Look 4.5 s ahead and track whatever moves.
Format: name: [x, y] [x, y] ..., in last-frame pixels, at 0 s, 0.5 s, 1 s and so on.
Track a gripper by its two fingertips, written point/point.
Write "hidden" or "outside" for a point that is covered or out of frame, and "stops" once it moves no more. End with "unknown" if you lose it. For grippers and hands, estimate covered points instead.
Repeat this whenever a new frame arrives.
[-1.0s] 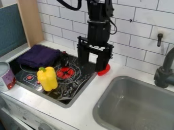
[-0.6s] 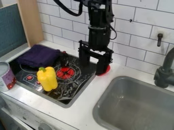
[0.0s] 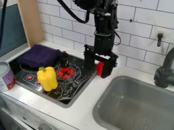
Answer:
red toy strawberry: [103, 68] [103, 68] [103, 68] [99, 66] [89, 62] [81, 62] [80, 67] [78, 70] stops
black robot gripper: [89, 71]/[104, 78] [91, 69]/[106, 75] [92, 71]/[108, 75] [90, 69]/[105, 74] [80, 65]/[95, 69] [72, 65]/[88, 69] [71, 70]/[86, 74] [68, 72]/[85, 76] [67, 66]/[86, 69] [68, 56]/[87, 61]

